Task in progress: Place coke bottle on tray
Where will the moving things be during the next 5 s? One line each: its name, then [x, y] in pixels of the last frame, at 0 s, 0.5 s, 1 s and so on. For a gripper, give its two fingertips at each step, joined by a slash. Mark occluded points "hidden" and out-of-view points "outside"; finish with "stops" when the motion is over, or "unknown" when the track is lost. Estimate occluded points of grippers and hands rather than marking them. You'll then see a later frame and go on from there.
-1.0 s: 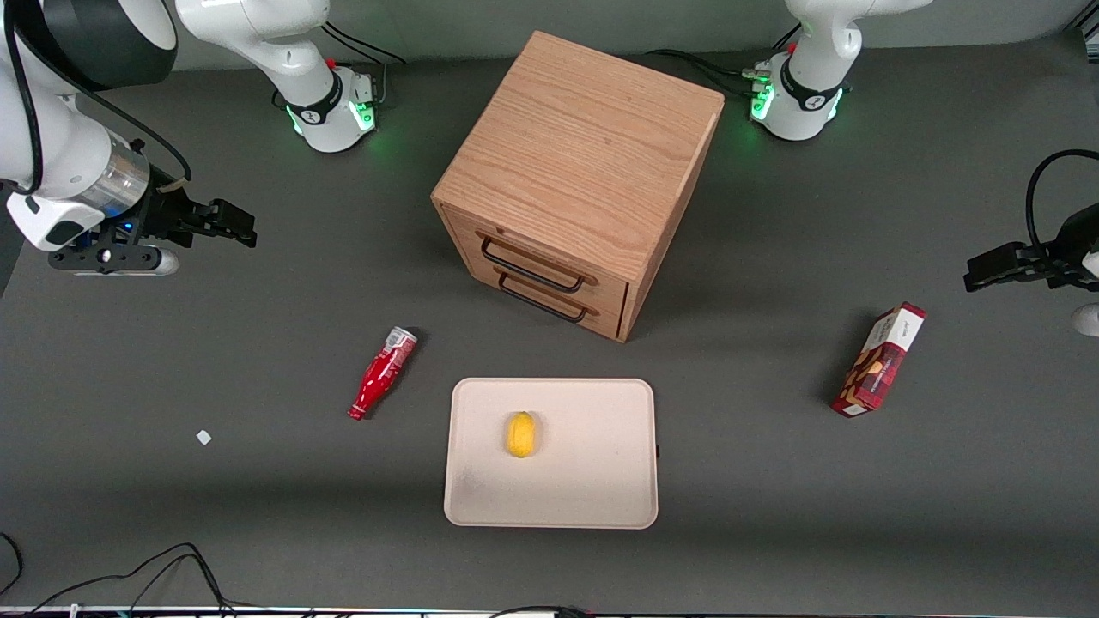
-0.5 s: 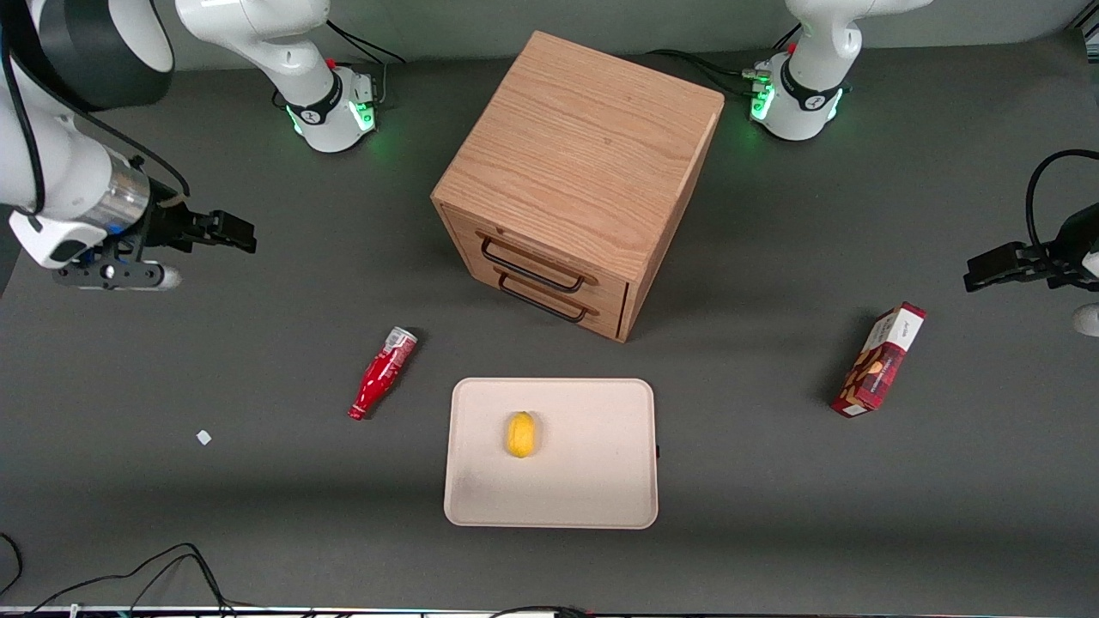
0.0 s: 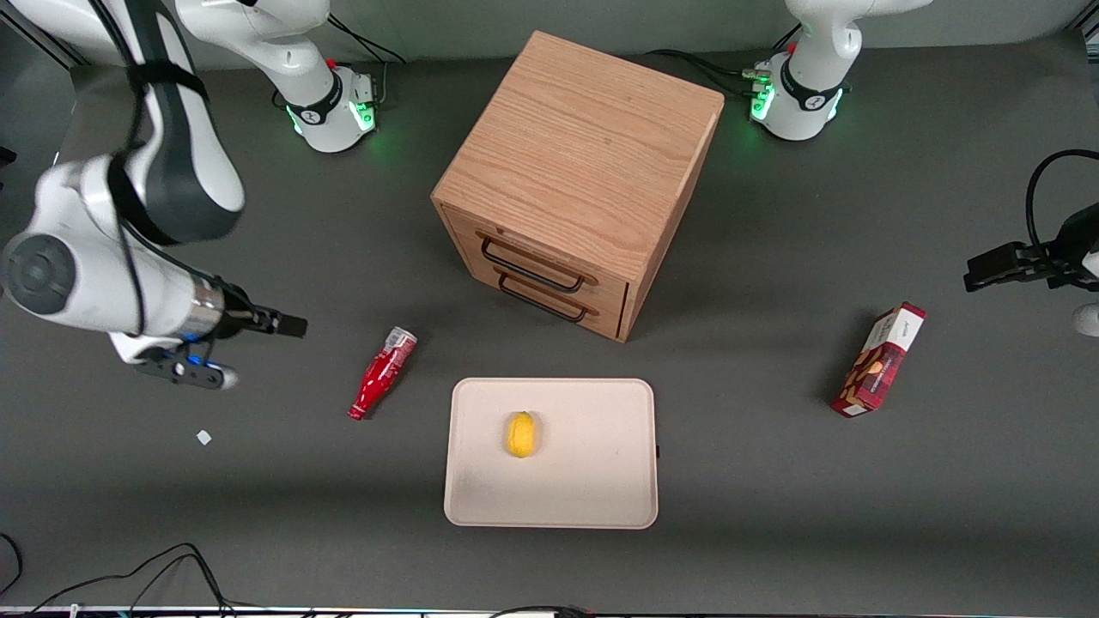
red coke bottle: [385, 371] [385, 371] [385, 371] [385, 371] [385, 371] [385, 371] [385, 372] [360, 359] [321, 334] [296, 319] [358, 368]
gripper: [252, 316]/[303, 328] [323, 345]/[365, 362] [349, 353]/[387, 372] [363, 360]/[397, 382] [373, 362]/[409, 381] [373, 363]/[409, 382] [382, 369]/[402, 380] [363, 359]/[385, 371] [309, 312]/[335, 326] [287, 313]/[316, 328] [382, 401]/[410, 413]

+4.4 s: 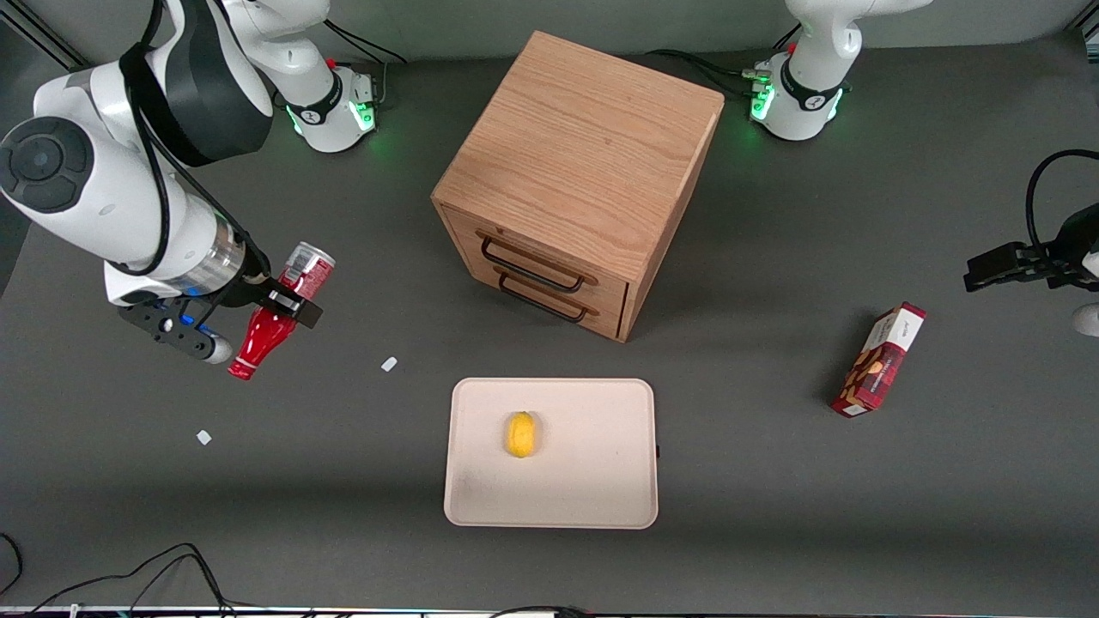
red coke bottle: [283, 309] [345, 358] [407, 407] [460, 448] [466, 449] [473, 451] [477, 452] [480, 452] [489, 452] stops
gripper: [283, 304]/[312, 319] [360, 382]/[388, 395] [437, 430]/[464, 436] [451, 446]/[477, 447] [454, 448]/[480, 449] [449, 447]/[495, 448] [447, 449]/[493, 450] [445, 451]/[492, 452] [392, 440]/[443, 444] [299, 365]/[353, 372] [243, 298]/[300, 303]

